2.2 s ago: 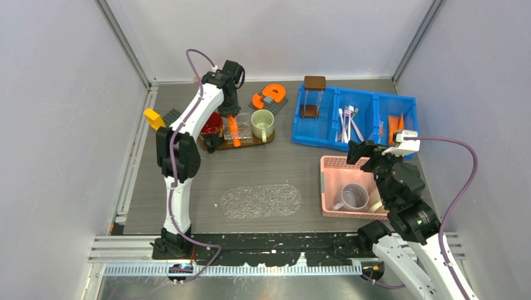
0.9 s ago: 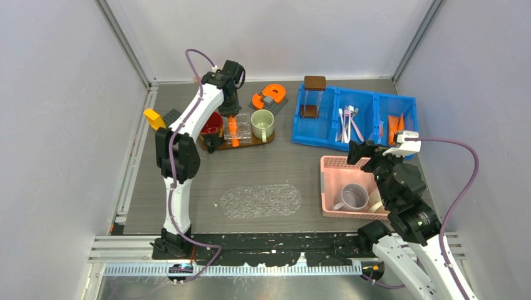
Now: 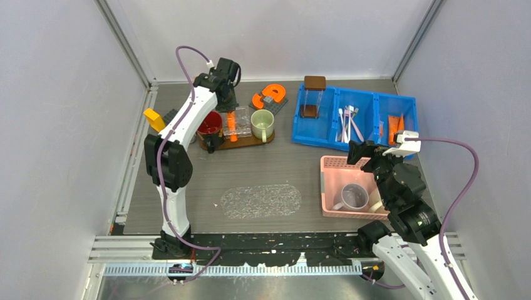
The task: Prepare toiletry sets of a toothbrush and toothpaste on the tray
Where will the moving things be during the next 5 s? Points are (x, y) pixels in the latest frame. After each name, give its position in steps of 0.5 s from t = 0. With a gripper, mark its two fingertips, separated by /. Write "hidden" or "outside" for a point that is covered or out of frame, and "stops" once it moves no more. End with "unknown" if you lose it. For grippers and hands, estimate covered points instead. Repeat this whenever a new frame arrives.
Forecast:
robot's right gripper: (351, 141)/(377, 144) (351, 141)/(377, 144) (345, 143)/(370, 145) (341, 144)/(366, 146) (334, 143)/(357, 144) (283, 132)/(297, 131) (245, 127)/(254, 123) (243, 128)/(252, 124) (246, 125)/(253, 121) (248, 123)/(253, 121) (248, 121)/(252, 120)

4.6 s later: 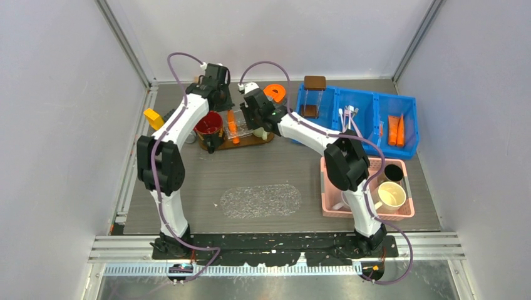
orange toothpaste tube: (232, 125) (232, 124) (232, 123) (232, 122) (231, 122) (231, 124) (231, 124) (231, 124) (230, 124) (230, 121) (231, 114)
robot's right gripper: (249, 122)/(253, 120) (248, 121)/(252, 120) (250, 123)/(254, 121) (247, 126)/(257, 123) (246, 121)/(260, 116) (242, 125)/(252, 119) (237, 126)/(243, 123) (236, 127)/(240, 126) stops

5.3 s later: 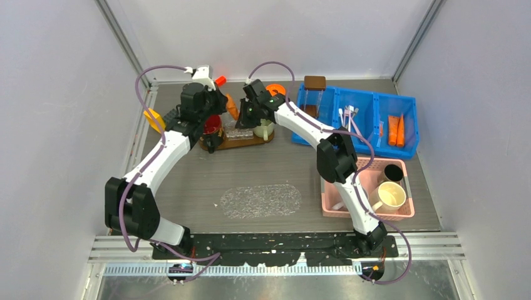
orange toothpaste tube: (231, 108) (229, 110) (230, 115) (230, 116) (231, 119) stops
robot's left gripper: (225, 98)/(226, 98) (223, 100)/(224, 100) (224, 103)/(225, 103) (224, 105)/(225, 104) (226, 107)/(226, 107) (228, 108)/(228, 108) (227, 109)/(229, 109) (218, 109)/(231, 109) (205, 102)/(231, 103) (191, 114)/(219, 118) (195, 127)/(222, 133)
robot's right gripper: (238, 128)/(239, 128) (236, 128)/(238, 128) (238, 131)/(239, 131) (232, 129)/(242, 130) (236, 120)/(247, 121) (253, 117)/(266, 115) (266, 120)/(279, 119) (278, 113)/(293, 112) (322, 104)/(342, 106) (383, 111)/(399, 121) (384, 127)/(393, 135)

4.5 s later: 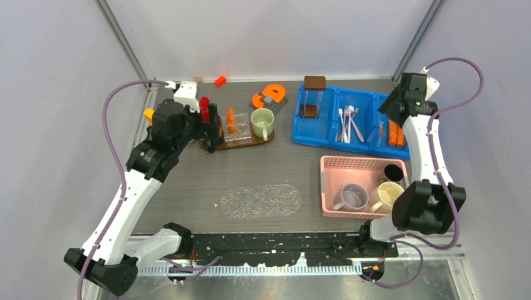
robot's left gripper: (191, 117)/(219, 120) (194, 127)/(222, 133) (191, 127)/(219, 133) stops
robot's right gripper: (386, 112)/(401, 122) (384, 127)/(393, 135) (378, 126)/(388, 136) (382, 127)/(387, 132) (393, 124)/(401, 131) (385, 130)/(395, 137) (383, 135)/(392, 140) (382, 136)/(392, 141) (382, 133)/(389, 136) (377, 134)/(387, 137) (376, 134)/(387, 137)

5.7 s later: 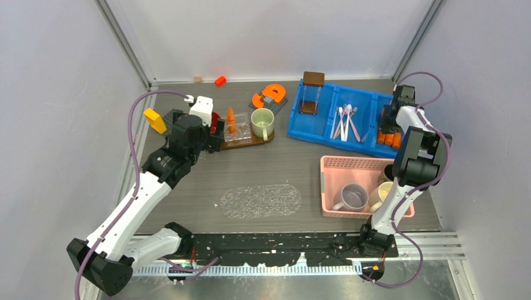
orange toothpaste tube: (382, 128) (382, 128) (382, 128) (387, 127) (391, 126) (385, 120) (342, 102) (309, 122) (301, 133) (296, 139) (296, 137)
robot's left gripper: (189, 128)/(216, 133) (188, 127)/(216, 133) (188, 127)/(215, 133) (188, 128)/(215, 133) (188, 128)/(216, 133) (195, 125)/(222, 130) (222, 107)/(247, 109) (265, 105)/(288, 109) (284, 112)/(305, 114) (287, 117)/(300, 117) (293, 118)/(295, 118)
robot's right gripper: (385, 132)/(385, 132) (387, 122)/(393, 124) (378, 125)/(387, 128) (382, 126)/(385, 127) (391, 116)/(392, 116) (386, 92)/(388, 93) (343, 102)/(345, 102) (306, 124)/(307, 123) (297, 134)/(299, 133) stops

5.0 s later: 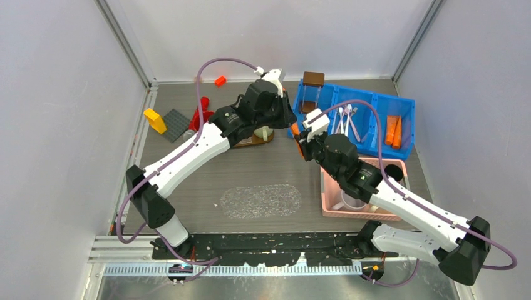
orange toothpaste tube: (297, 138) (288, 133) (264, 112) (245, 109) hidden hidden hidden hidden hidden hidden hidden
robot's left gripper: (292, 118)/(295, 118) (286, 113)/(287, 113) (264, 94)/(265, 94) (242, 85)/(243, 85) (237, 91)/(238, 91) (234, 95)/(235, 95) (235, 96)/(236, 96) (238, 101)/(239, 100) (237, 105)/(239, 104) (232, 108)/(244, 104) (222, 99)/(246, 92)
robot's right gripper: (297, 136)/(299, 134) (296, 137)/(316, 128) (333, 134)/(360, 131) (368, 144)/(398, 147) (373, 144)/(402, 148) (371, 144)/(401, 148) (370, 145)/(400, 149) (370, 145)/(400, 149) (369, 145)/(399, 149) (368, 145)/(398, 148) (357, 138)/(388, 140)

